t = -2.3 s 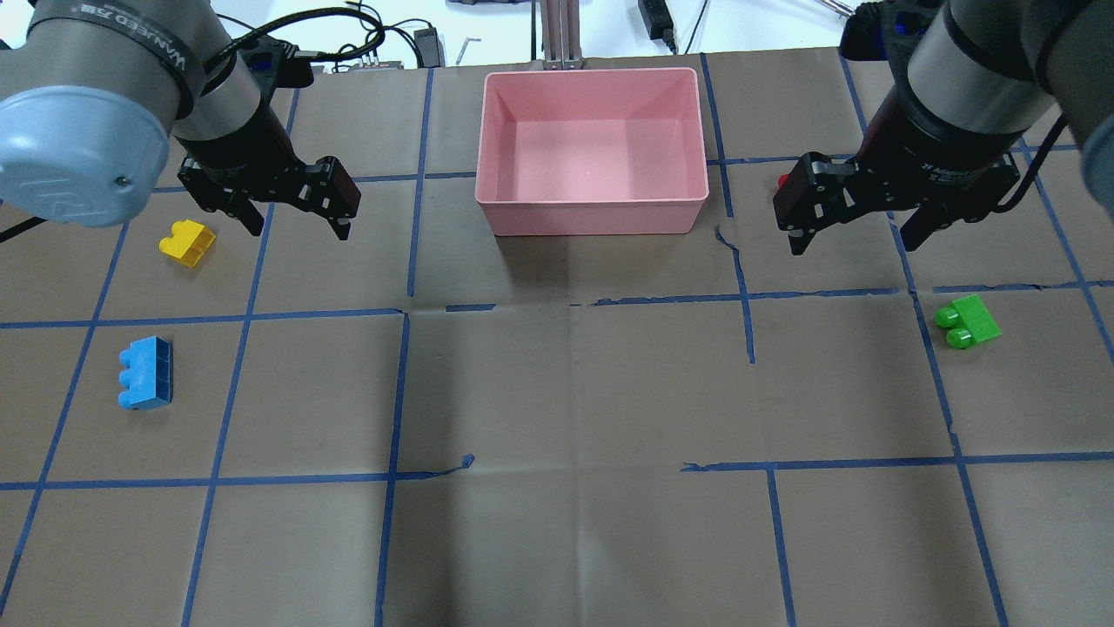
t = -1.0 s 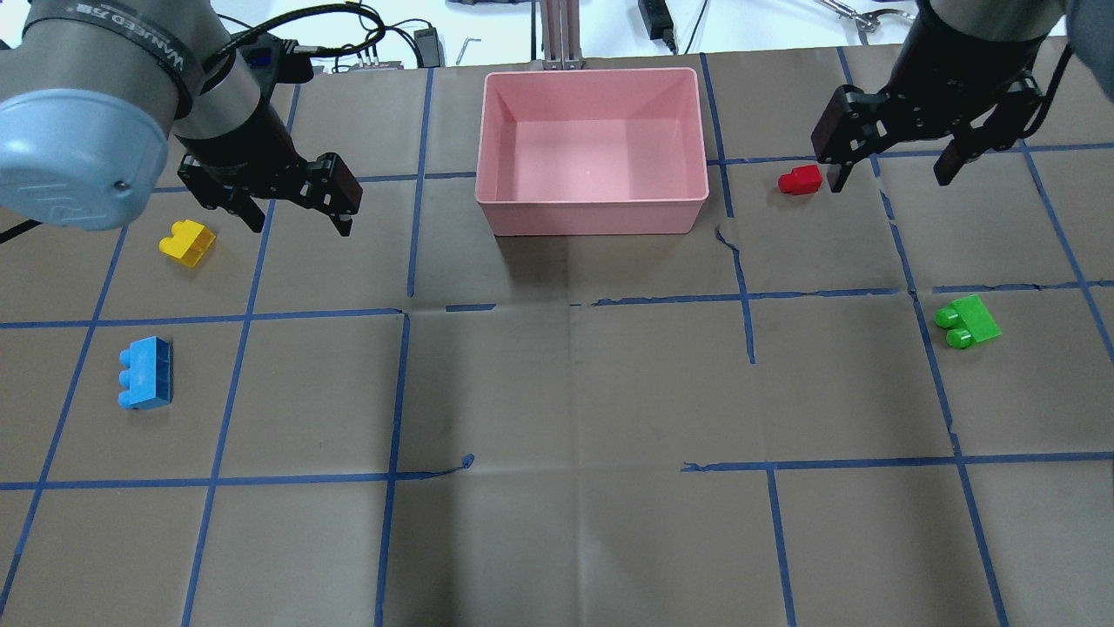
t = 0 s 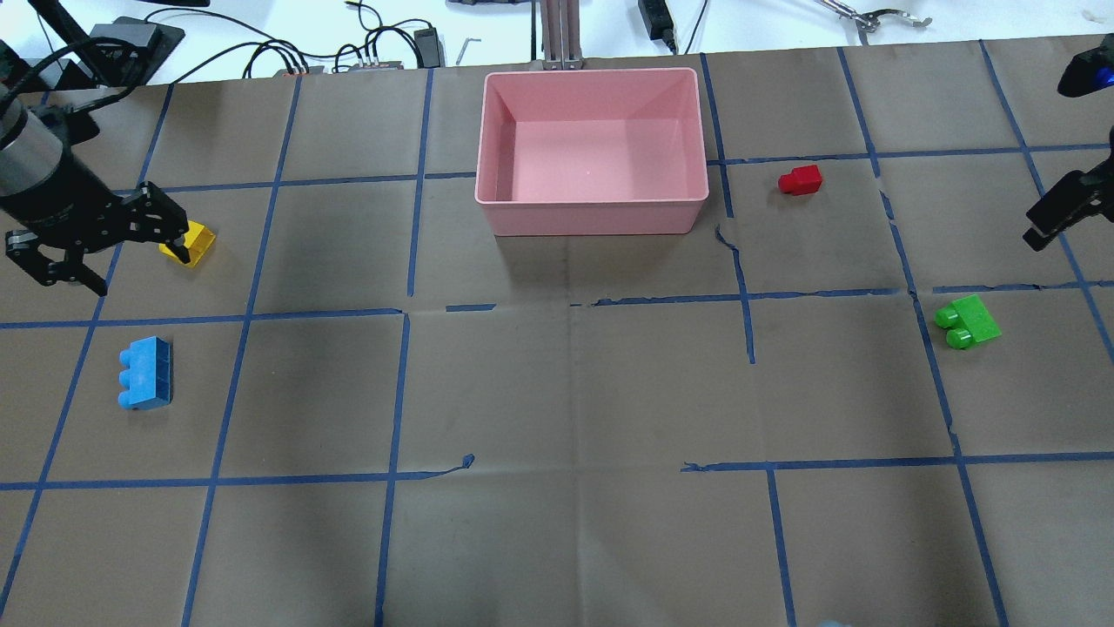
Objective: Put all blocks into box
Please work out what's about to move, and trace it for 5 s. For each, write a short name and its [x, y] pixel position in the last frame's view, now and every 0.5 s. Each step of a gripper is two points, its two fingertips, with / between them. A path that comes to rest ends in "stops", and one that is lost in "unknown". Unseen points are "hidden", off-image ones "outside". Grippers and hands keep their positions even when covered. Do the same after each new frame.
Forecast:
blue block: [146, 373] [146, 373] [146, 373] [146, 373] [146, 373] [147, 375] [149, 376] [162, 357] [202, 309] [315, 203] [452, 130]
green block: [968, 320] [968, 320] [968, 320] [968, 320] [969, 322] [970, 321] [975, 313] [1016, 250] [1043, 190] [996, 161] [942, 158]
robot's left gripper: [112, 284]/[187, 255] [62, 325]/[123, 302] [72, 343]/[137, 324] [105, 343]/[164, 323] [121, 365]/[178, 344] [121, 376]/[179, 355] [131, 371]/[171, 358] [135, 367]/[173, 353] [180, 311]/[213, 290] [291, 201]/[319, 172] [441, 128]/[463, 93]
robot's right gripper: [1031, 243]/[1102, 219] [990, 282]/[1048, 258] [952, 307]/[1006, 289] [937, 323]/[990, 306] [931, 337]/[983, 320] [935, 335]/[978, 321] [945, 324]/[981, 312] [981, 264]/[1023, 254] [1005, 195]/[1055, 193] [960, 162]/[1017, 167] [894, 162]/[950, 170]

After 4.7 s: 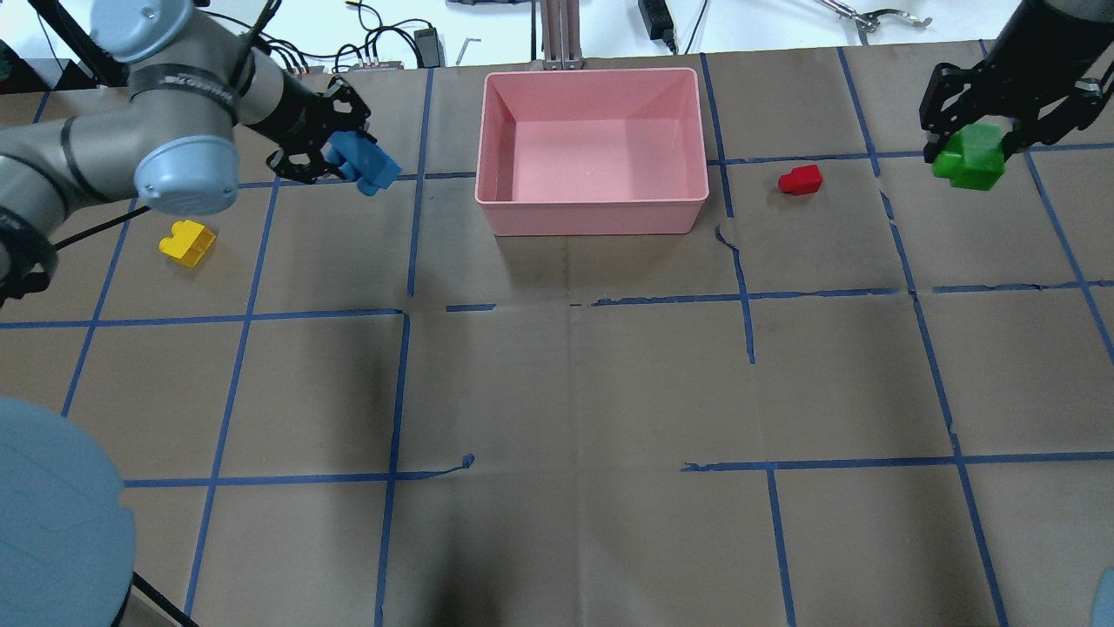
blue block: [362, 162] [506, 112] [569, 132] [576, 154] stops
green block: [970, 155] [926, 160] [921, 160] [916, 154] [842, 115] [721, 118] [639, 147] [625, 176] stops
robot's left gripper: [346, 168]/[371, 136] [484, 122]/[503, 87] [546, 136]/[564, 99] [528, 146]/[558, 96] [364, 154]/[414, 123] [217, 203]/[276, 203] [156, 231]/[207, 249] [162, 230]/[207, 252] stops
robot's right gripper: [929, 159]/[986, 167] [887, 165]/[942, 171] [883, 166]/[936, 171] [879, 161]/[931, 165] [813, 122]/[862, 124] [674, 109]/[718, 109] [614, 144]/[655, 143] [600, 130]/[661, 128] [658, 100]/[725, 99] [775, 80]/[845, 80] [800, 118]/[866, 116]

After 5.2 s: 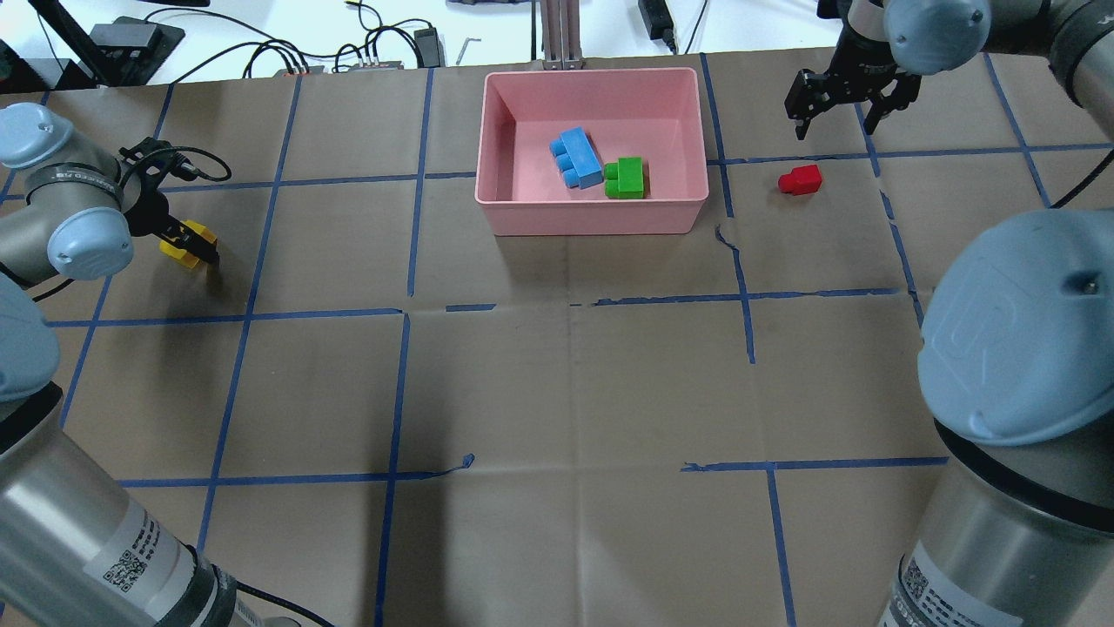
yellow block: [188, 242] [190, 245] [206, 223] [327, 178] [475, 120] [527, 131] [533, 149] [517, 155] stops
red block: [801, 179] [801, 179] [801, 179] [801, 179] [802, 179] [808, 173] [813, 167] [816, 161] [821, 135] [830, 87] [723, 82]
robot's left gripper: [171, 232]/[212, 255] [178, 237]/[207, 252] [193, 222]/[225, 230] [314, 178]/[351, 169] [459, 129]/[490, 102] [546, 129]/[576, 93] [512, 141]/[557, 102] [384, 115]/[445, 102] [271, 178]/[341, 175] [269, 224]/[345, 210] [240, 225]/[321, 220]
robot's right gripper: [802, 134]/[864, 130] [794, 154]/[853, 148] [787, 171]/[841, 161] [775, 178]/[827, 169] [774, 184]/[824, 176] [783, 186]/[813, 181] [789, 182]/[809, 179] [796, 177]/[804, 176] [803, 153]/[811, 152] [804, 104]/[813, 104] [705, 93]/[715, 95]

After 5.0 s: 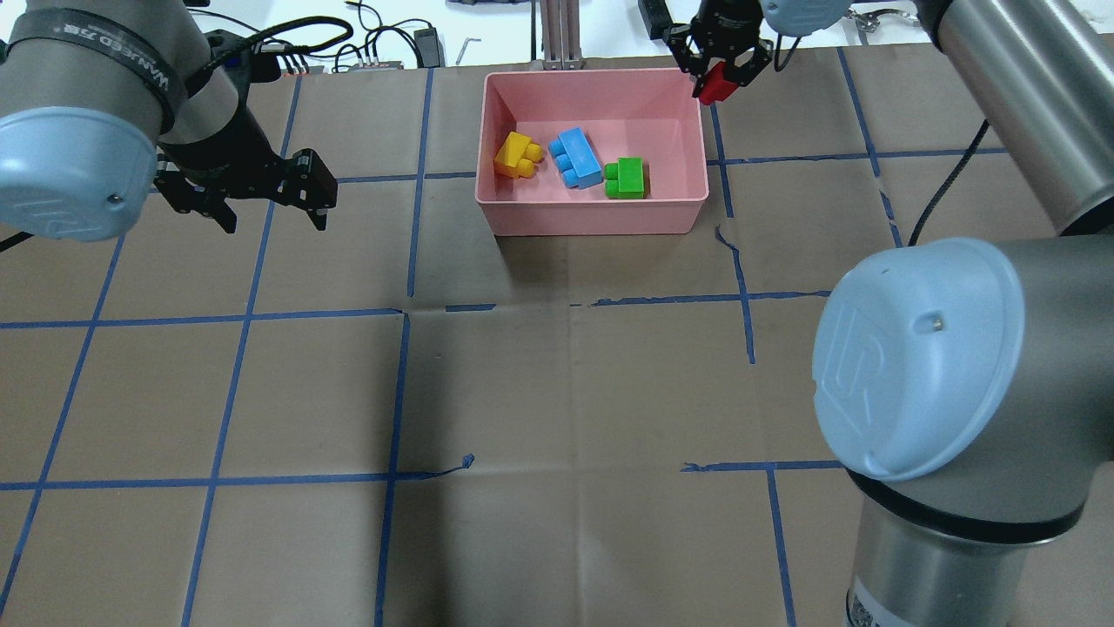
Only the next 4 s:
red block: [715, 82] [617, 125] [611, 143] stops
robot's right gripper: [698, 95]/[707, 97] [603, 132]/[612, 135] [582, 122]/[620, 135] [628, 92]/[692, 107] [728, 86]/[802, 90] [751, 122]/[834, 127] [763, 150]/[854, 155] [771, 157]/[864, 161] [772, 156]/[865, 161]

